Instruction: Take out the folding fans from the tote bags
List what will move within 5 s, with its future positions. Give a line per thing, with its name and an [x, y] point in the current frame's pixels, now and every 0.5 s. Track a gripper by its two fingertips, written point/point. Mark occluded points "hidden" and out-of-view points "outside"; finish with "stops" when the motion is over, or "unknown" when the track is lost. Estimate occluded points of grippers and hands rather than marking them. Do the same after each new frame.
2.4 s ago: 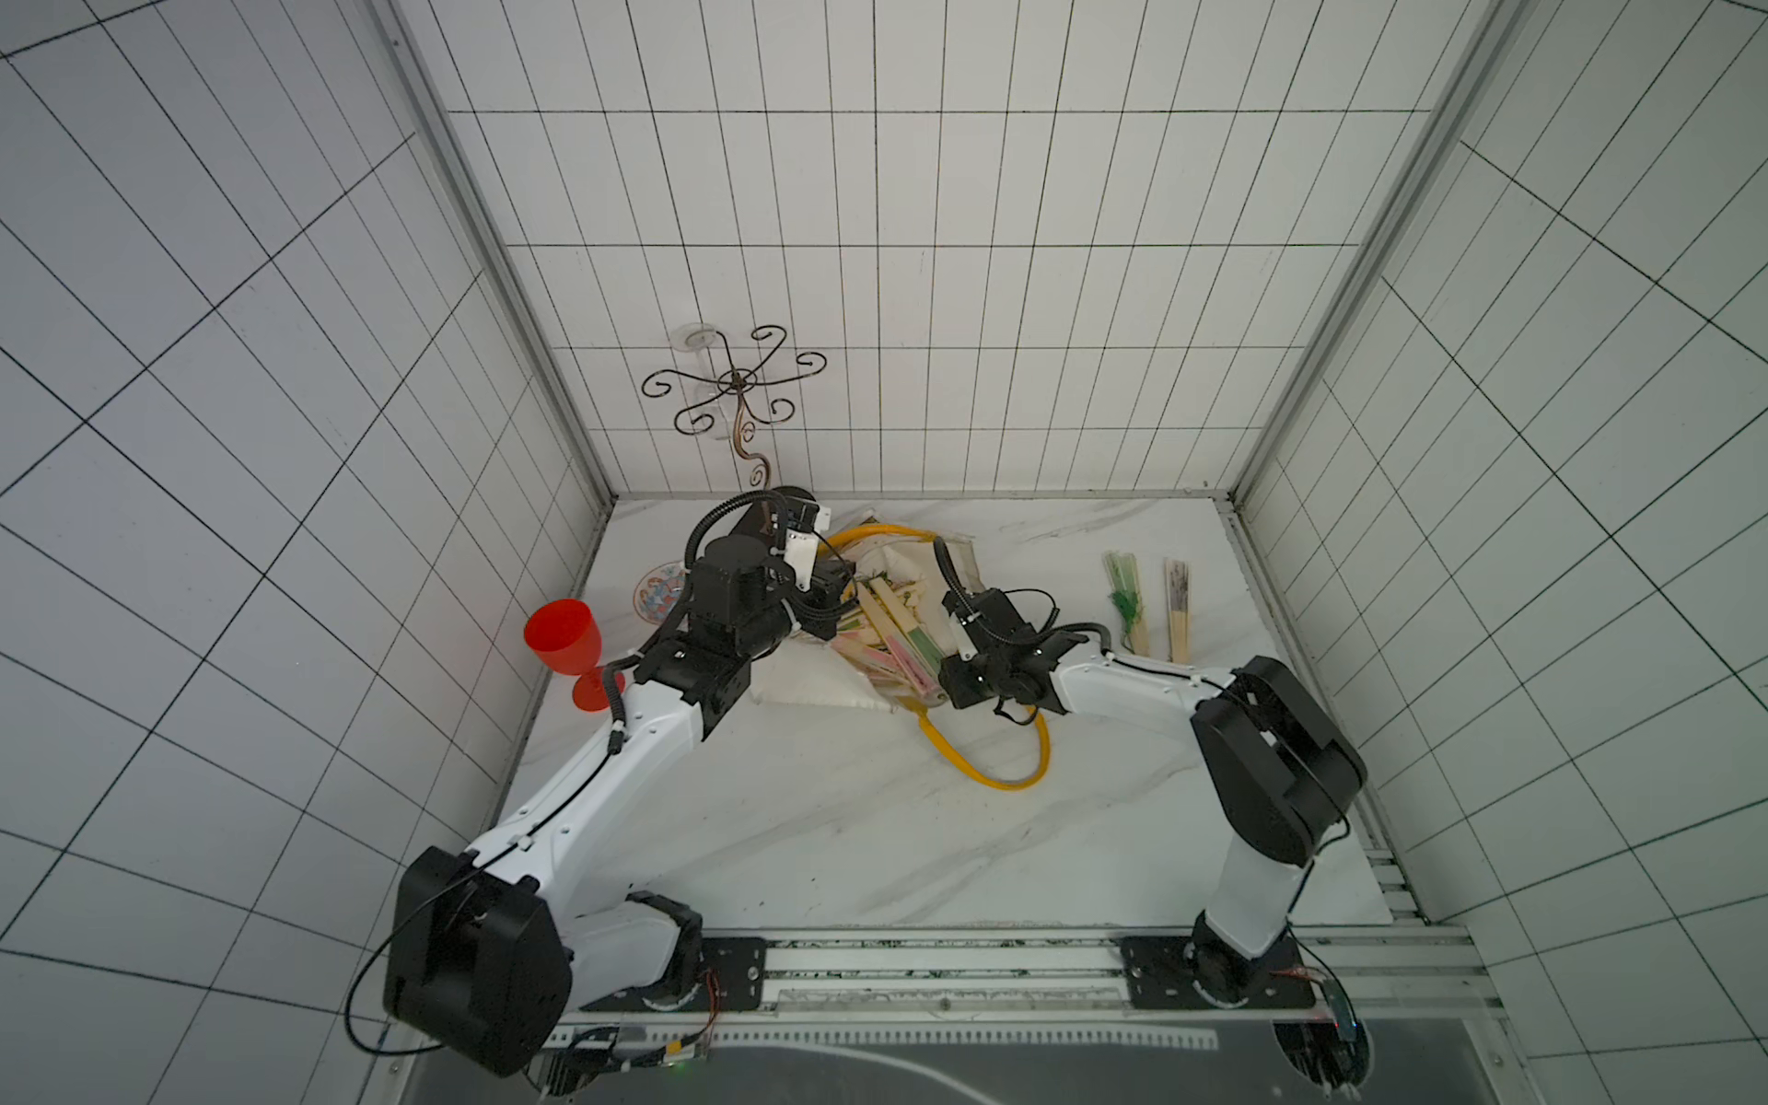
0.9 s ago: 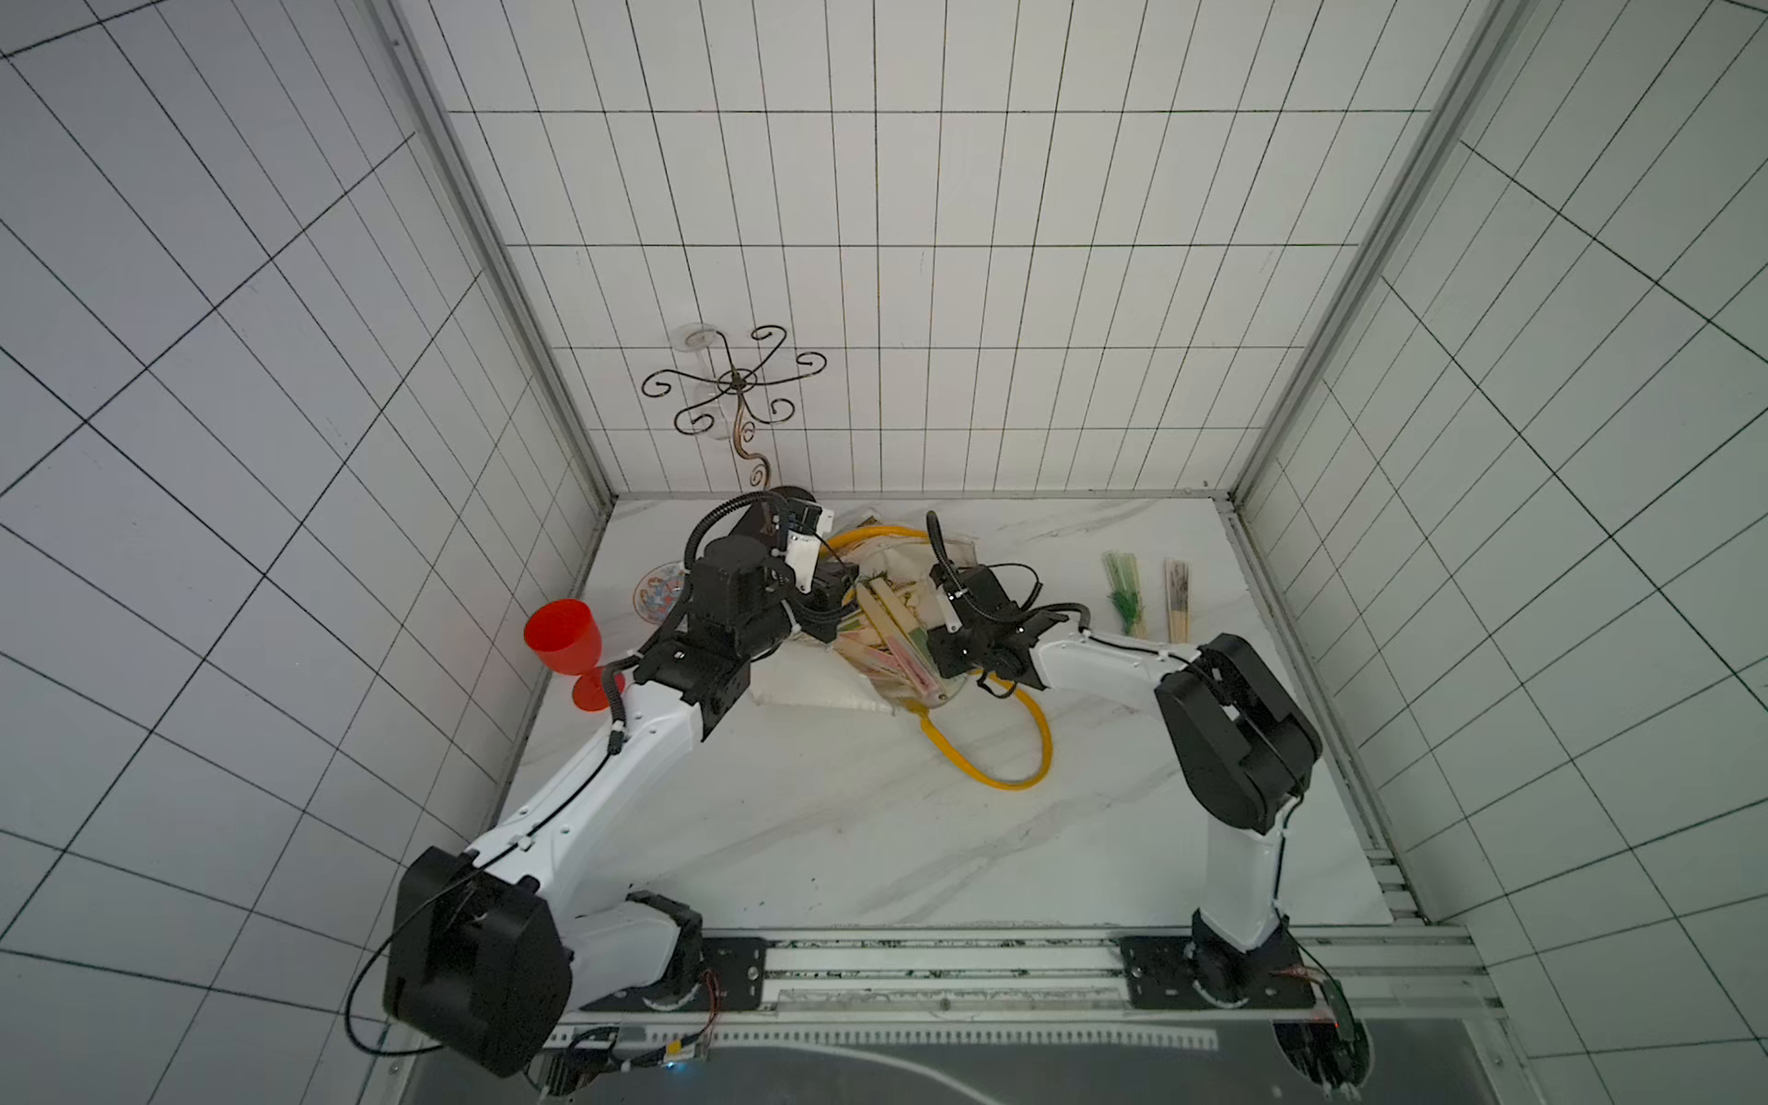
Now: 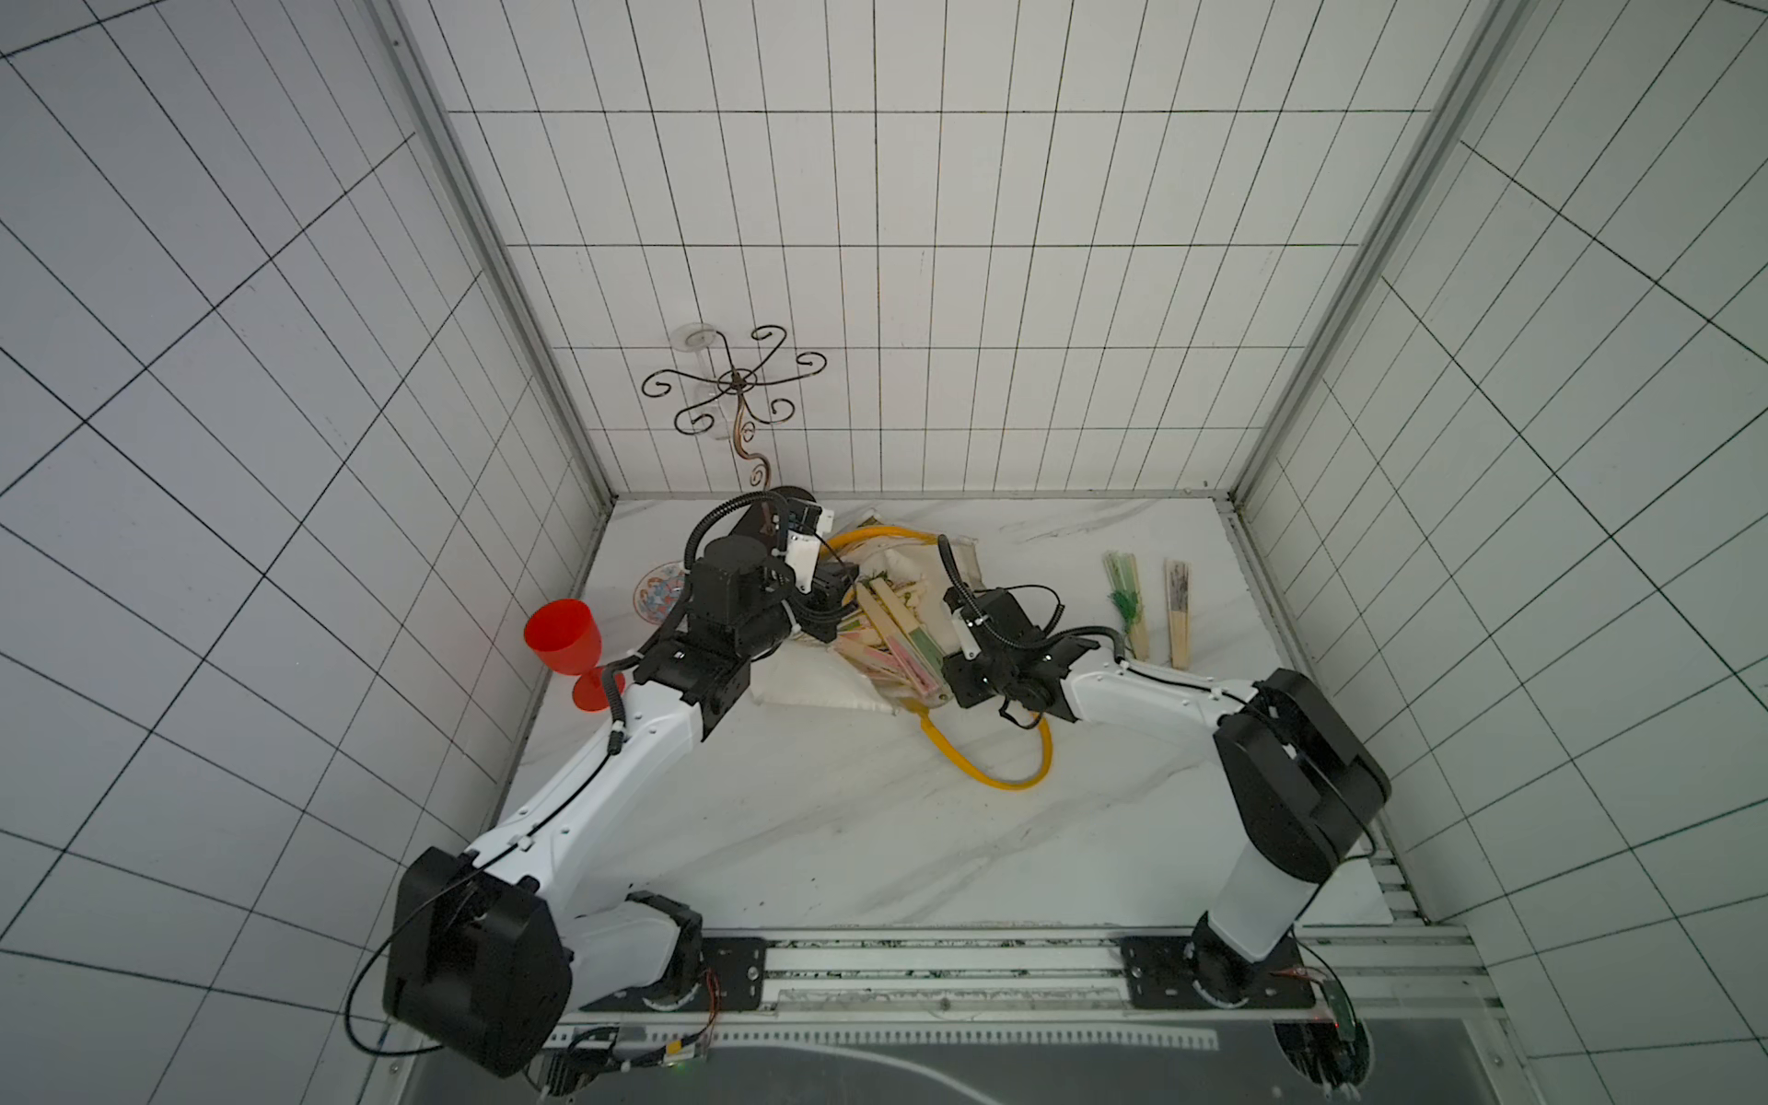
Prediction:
right gripper: [937, 677]/[956, 660] [934, 686]/[953, 669] [942, 688]/[959, 671] [958, 672]/[972, 655] [952, 664]/[967, 648] [941, 657]/[958, 640] [941, 648]/[957, 631] [947, 644]/[962, 627] [953, 642]/[967, 625] stops

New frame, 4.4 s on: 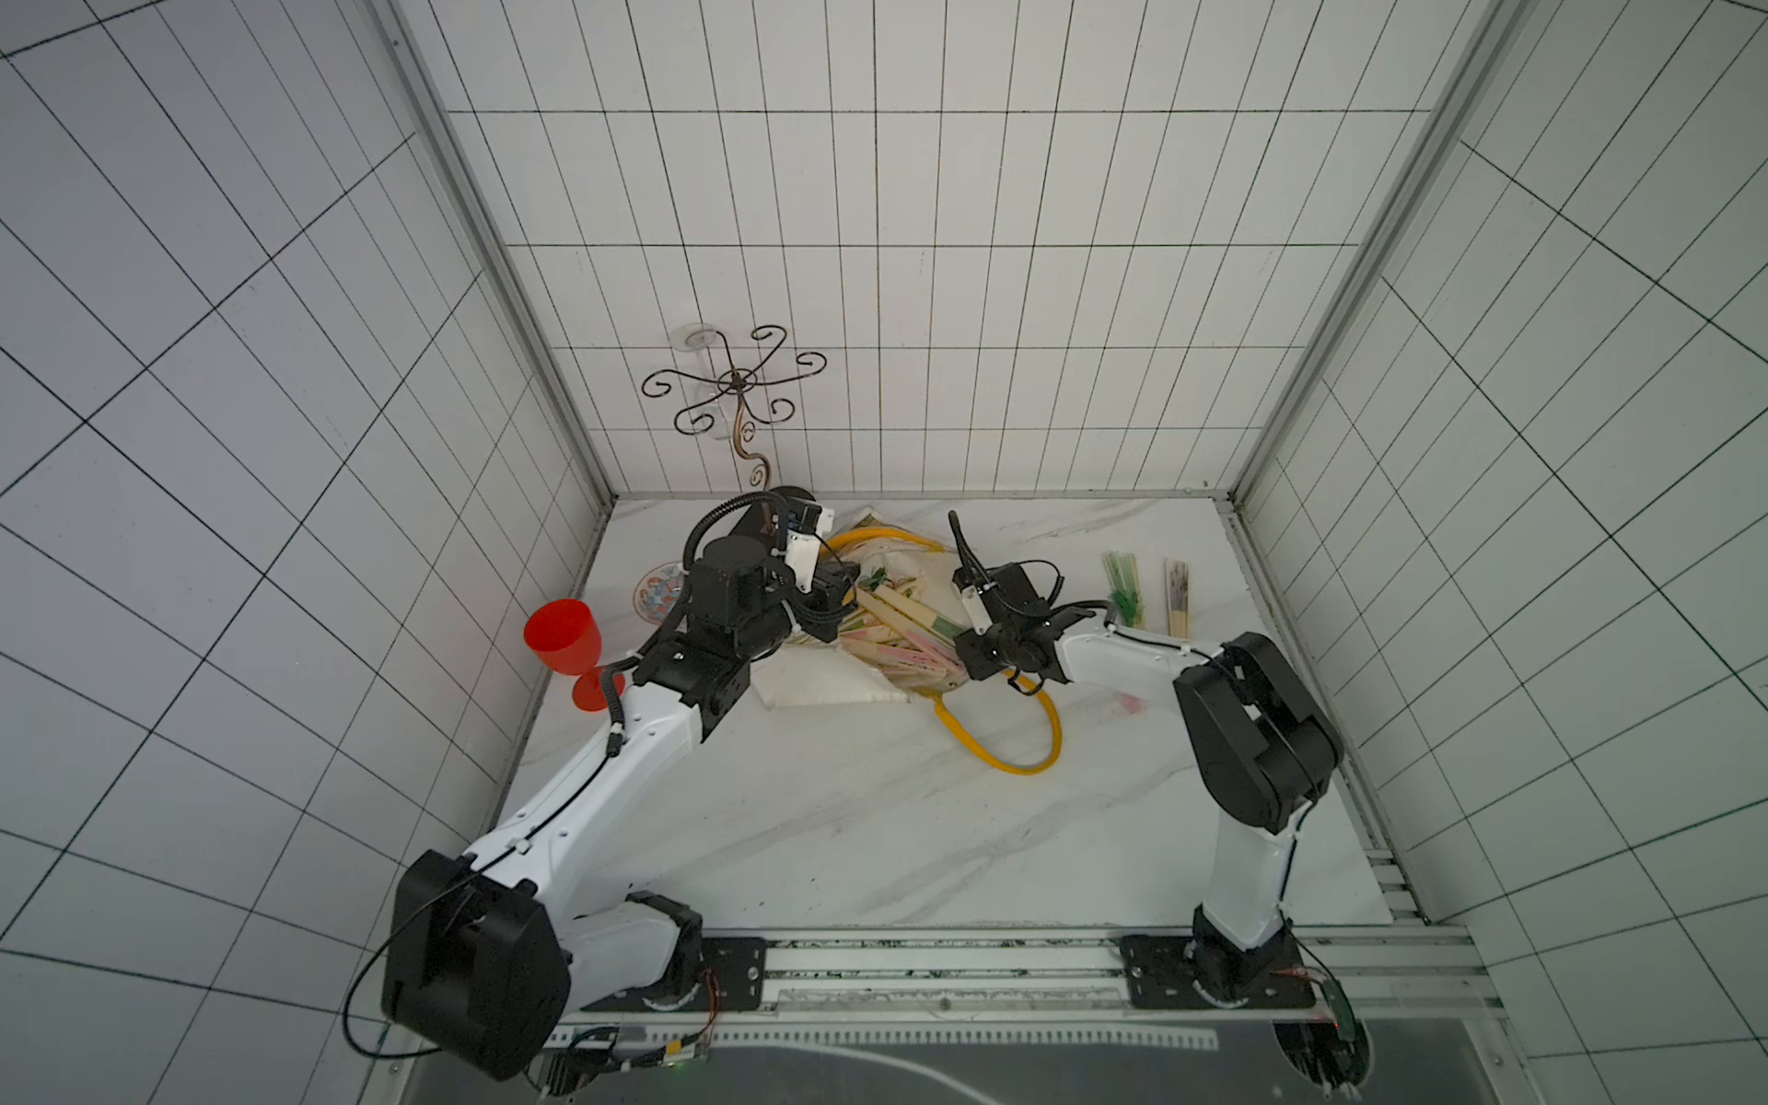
green folding fan: [925, 616] [934, 611] [939, 616] [940, 619] [941, 622] [942, 625] [940, 629] [937, 632] [939, 633] [953, 635] [956, 649]
right gripper: [950, 646]/[967, 630] [961, 646]/[975, 630] [961, 655]/[978, 641] [960, 661]/[977, 648] [959, 667]/[976, 655] [958, 673]/[975, 662] [956, 683]/[973, 672] [949, 687]/[966, 676] [950, 688]/[967, 677] [964, 693]/[981, 682] [964, 699]/[981, 688]

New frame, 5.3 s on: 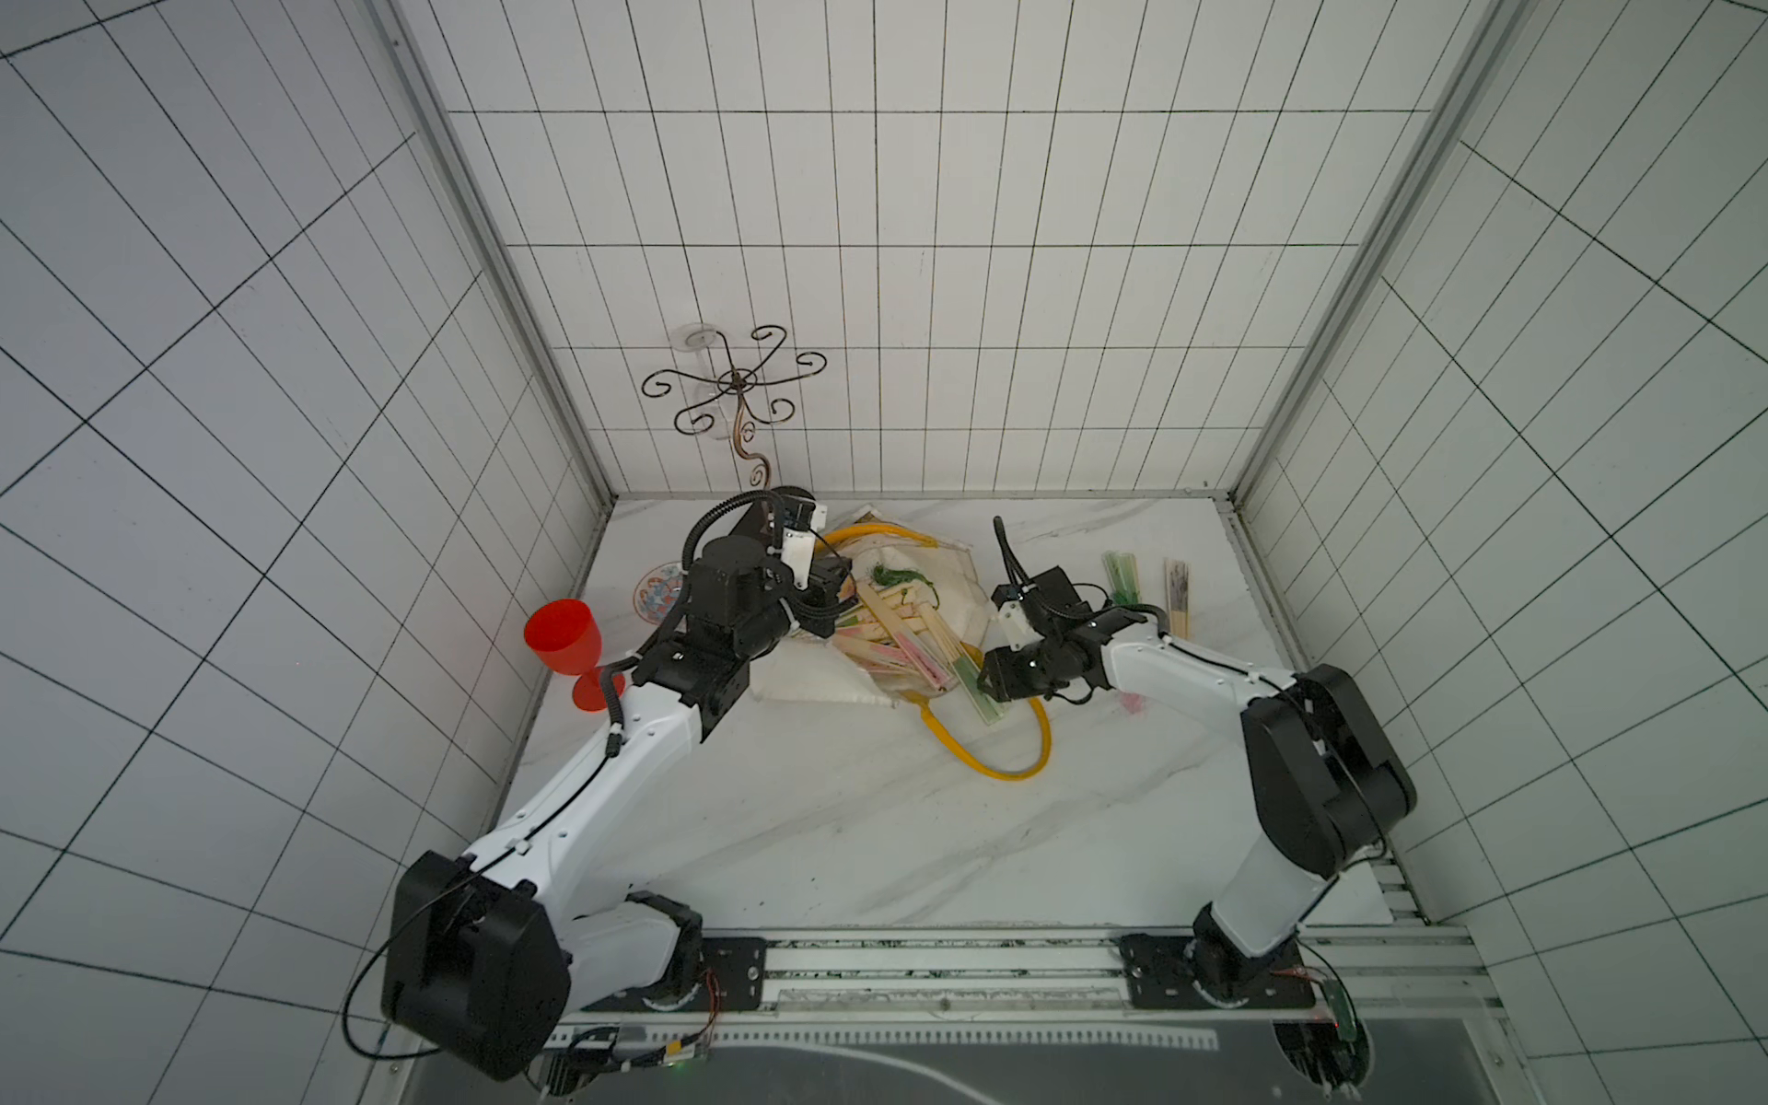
cream tote bag with yellow handles: [884, 624] [884, 624] [884, 624] [884, 622] [878, 624] [876, 627] [876, 634] [879, 642] [884, 656] stops
green folding fan: [961, 663] [961, 666] [961, 666] [988, 644] [1048, 629] [1084, 616] [1079, 603] stops
pink folding fan: [898, 635] [898, 635] [898, 635] [902, 633] [897, 633] [895, 636] [895, 644] [900, 654] [912, 669] stops
right gripper: [975, 685]/[992, 671] [964, 696]/[983, 685] [966, 696]/[981, 687] [993, 682]/[1007, 676] [1047, 671]/[1061, 667] [1077, 653]/[1094, 650] [1071, 630]/[1087, 628] [1088, 613]/[1105, 604] [1048, 638]/[1065, 624] [962, 704]/[980, 690] [919, 714]/[941, 704]

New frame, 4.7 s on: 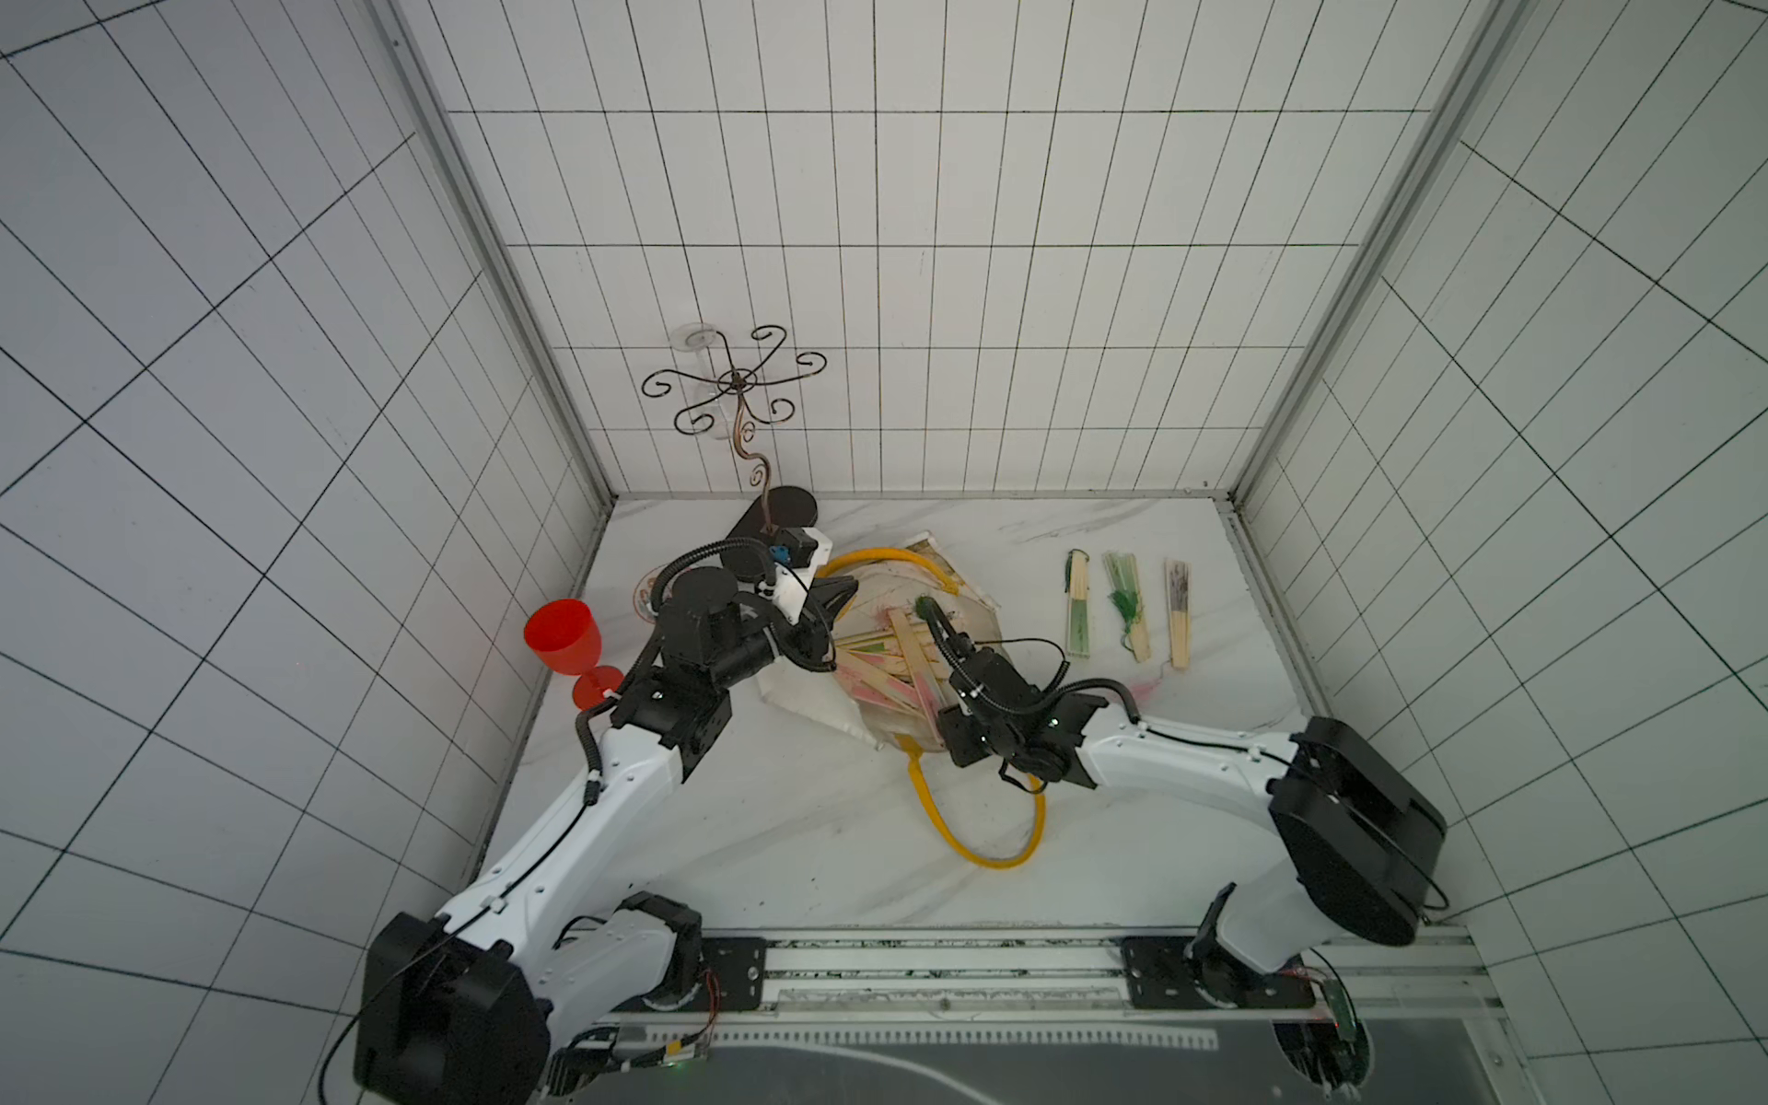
cream tote bag with yellow handles: [887, 666] [887, 666] [891, 655] [891, 652] [884, 651] [875, 649] [874, 649] [859, 655] [859, 673] [870, 696] [848, 682]
pink folding fan: [920, 677] [923, 680] [923, 669] [923, 660] [940, 657] [975, 659] [1039, 671] [1059, 664] [1052, 636] [1042, 611] [1042, 611]
pink folding fan: [881, 685] [881, 685] [887, 679] [889, 678] [886, 677] [881, 674] [877, 672] [858, 677] [852, 691] [859, 713] [840, 699]
left gripper: [856, 577]/[851, 588] [856, 577]/[851, 588] [858, 579]/[853, 590] [856, 577]/[851, 588] [848, 567]/[843, 578] [839, 556]/[834, 567] [833, 557]/[828, 569] [819, 570]/[814, 581] [813, 580]/[808, 591] [815, 586]/[809, 597] [793, 550]/[787, 561]
right gripper: [934, 732]/[953, 718] [906, 699]/[931, 691] [909, 678]/[928, 671] [912, 667]/[928, 661] [927, 660]/[944, 654] [962, 656]/[978, 650] [1027, 661]/[1043, 656] [1048, 655]/[1065, 649] [1040, 626]/[1057, 622] [1028, 599]/[1044, 597] [1025, 566]/[1047, 561]

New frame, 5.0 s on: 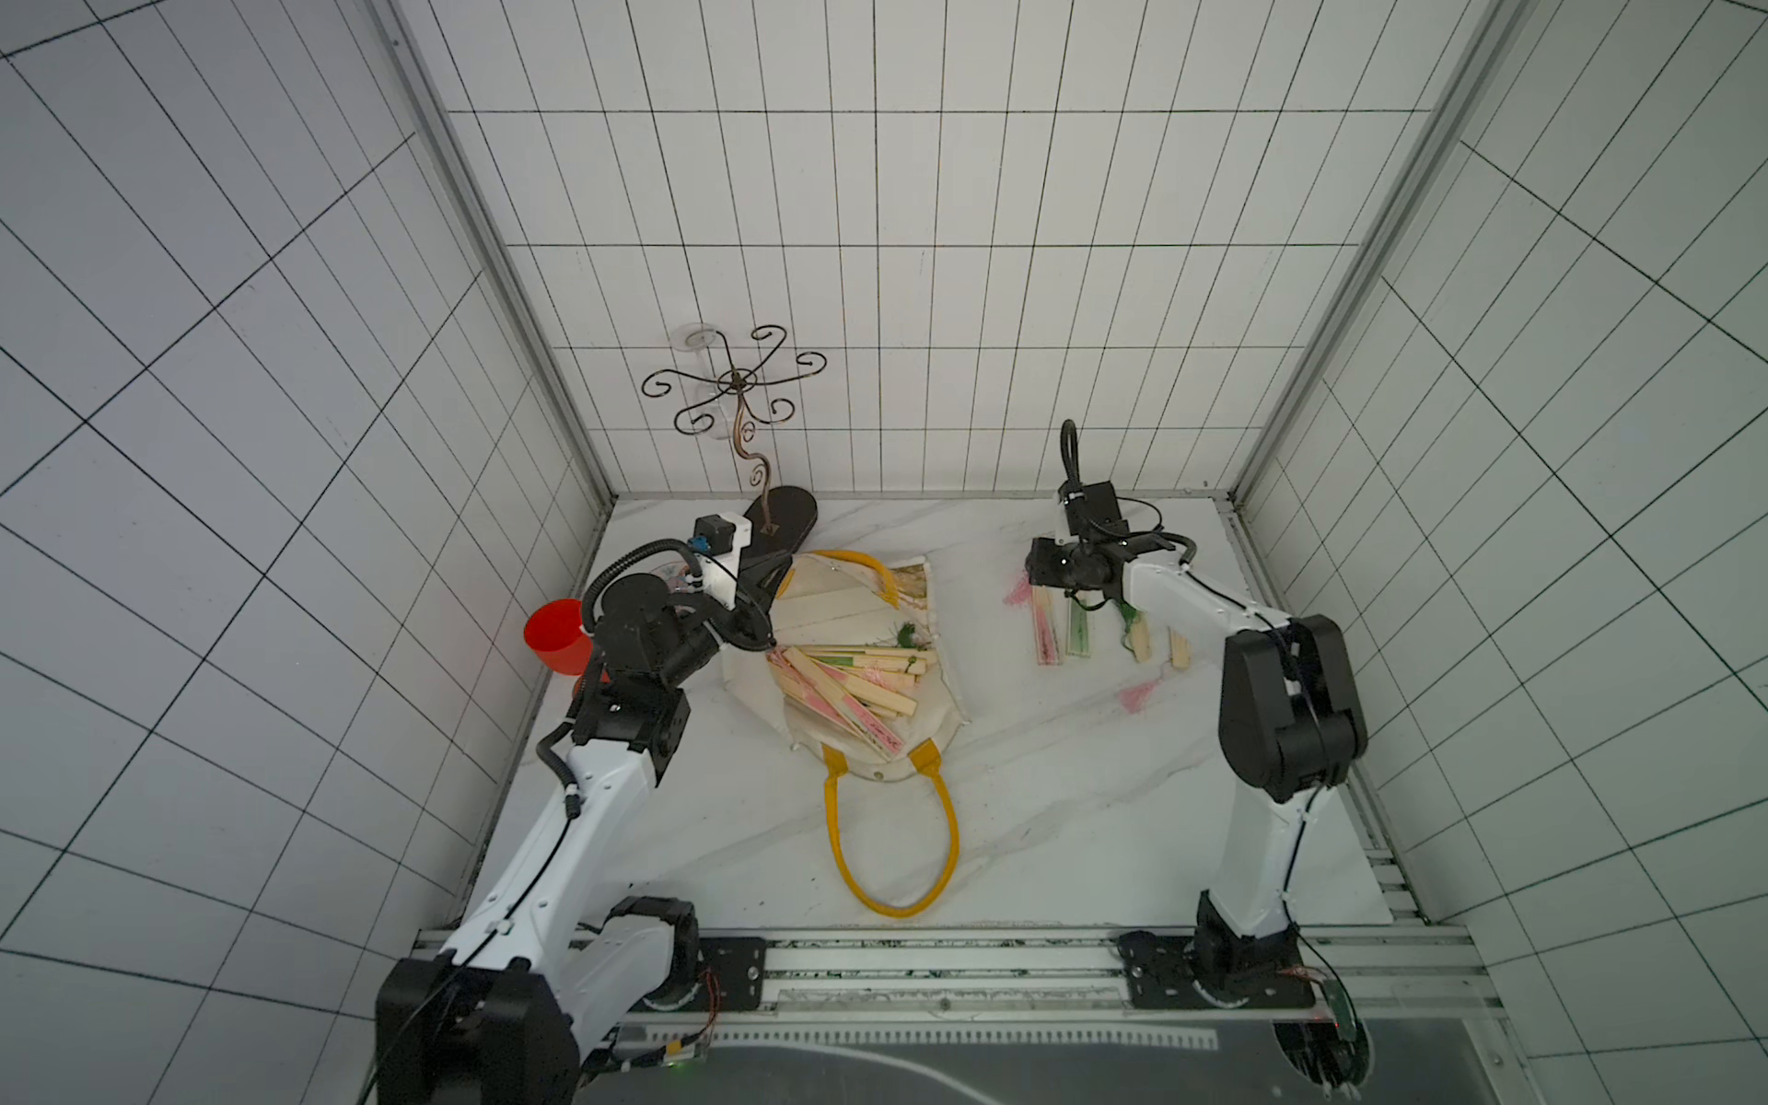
cream tote bag with yellow handles: [848, 682] [840, 666] [840, 657] [840, 657] [840, 657] [840, 657] [840, 655] [833, 646] stops
pink folding fan: [840, 699] [834, 685] [834, 680] [834, 680] [834, 680] [835, 679] [837, 677] [854, 651] [907, 624] [988, 584] [999, 593]
left gripper: [793, 550]/[787, 561] [790, 530]/[784, 541] [790, 525]/[784, 536] [790, 525]/[784, 536] [790, 525]/[784, 536] [789, 525]/[784, 536] [784, 525]/[779, 536] [776, 521]/[770, 532] stops
right gripper: [1025, 566]/[1047, 561] [964, 613]/[986, 605] [891, 700]/[912, 683] [870, 721]/[889, 705] [857, 721]/[875, 708] [860, 721]/[874, 709] [865, 718]/[879, 707] [887, 690]/[898, 679] [940, 673]/[952, 662] [1018, 647]/[1032, 639] [1010, 633]/[1023, 625]

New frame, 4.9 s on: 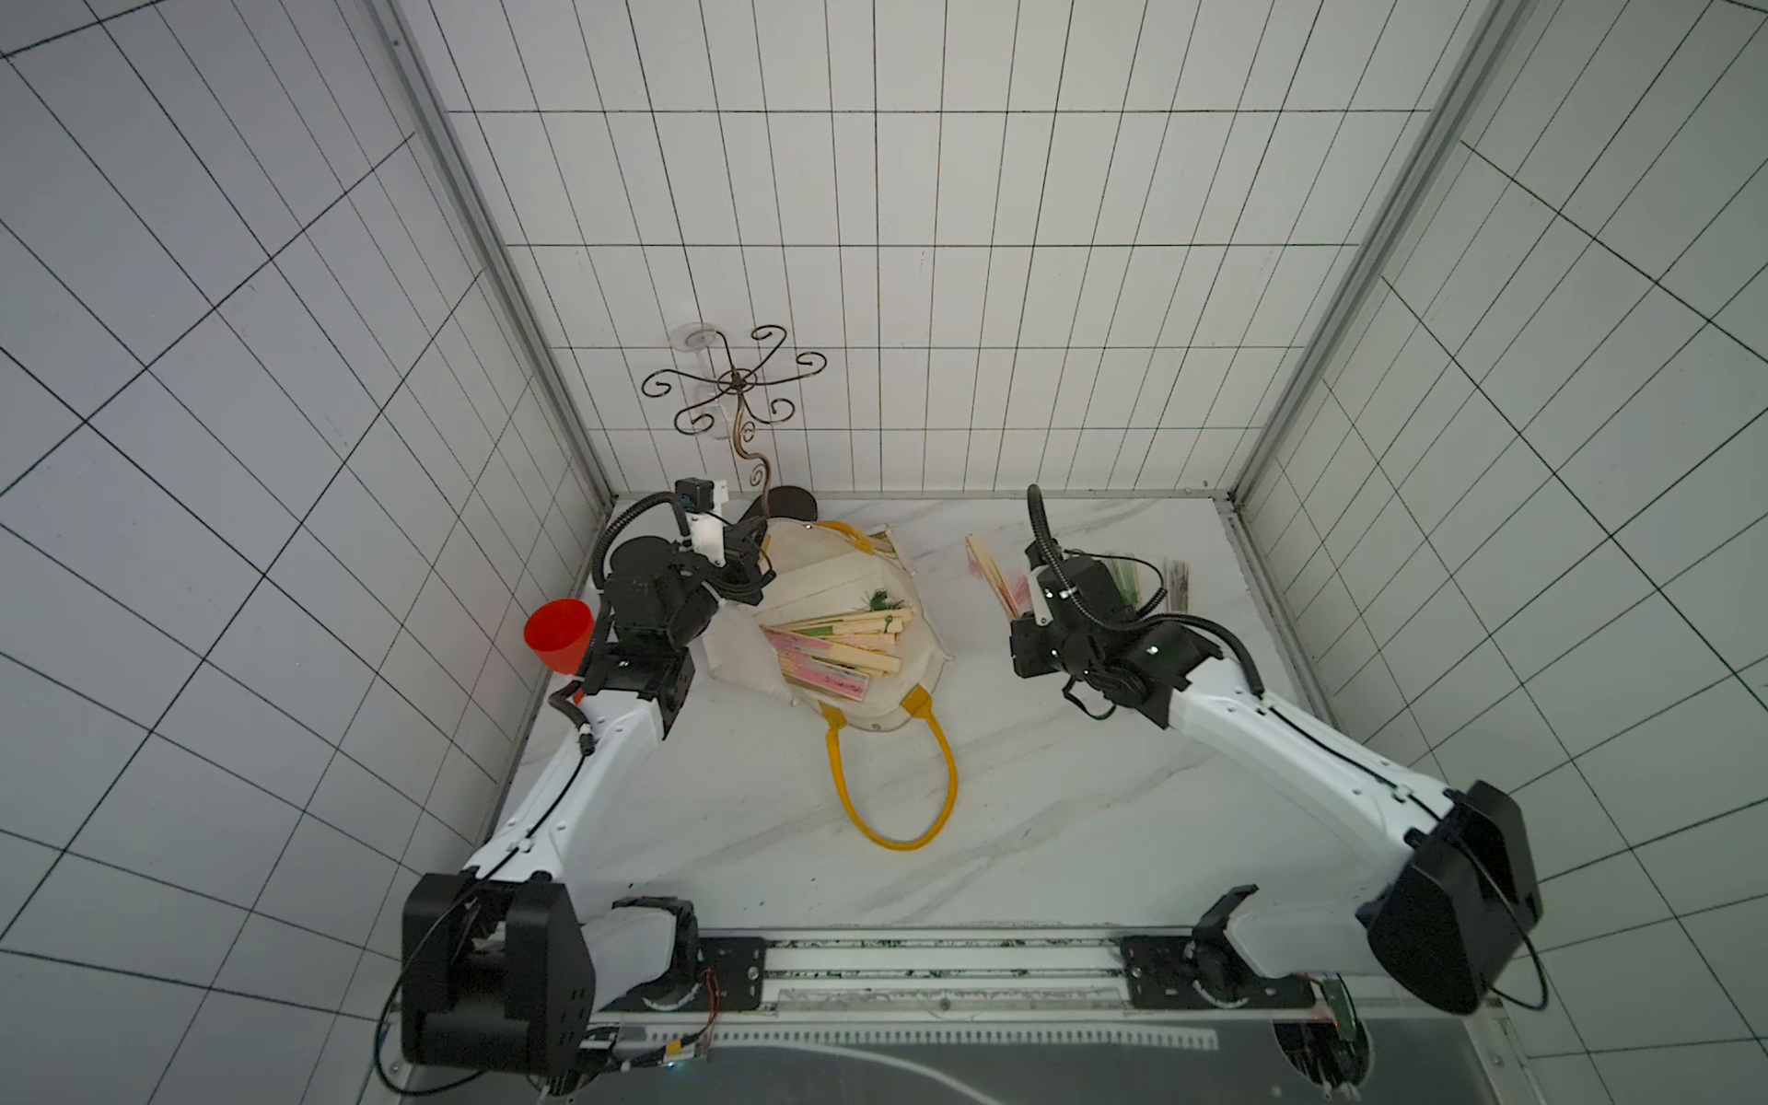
left gripper: [765, 517]/[760, 528] [765, 517]/[760, 528] [765, 517]/[760, 528] [765, 517]/[760, 528] [765, 517]/[760, 528] [763, 521]/[757, 532] [758, 540]/[755, 556] [755, 552]/[759, 567] [754, 562]/[766, 574] [752, 573]/[772, 581] [760, 566]/[782, 575]
right gripper: [1011, 633]/[1025, 624] [999, 639]/[1013, 632] [993, 646]/[1008, 640] [989, 645]/[1011, 635] [931, 641]/[951, 626] [920, 653]/[939, 636] [918, 641]/[937, 625] [918, 632]/[937, 616] [919, 623]/[937, 608] [920, 615]/[937, 601] [925, 608]/[942, 594]

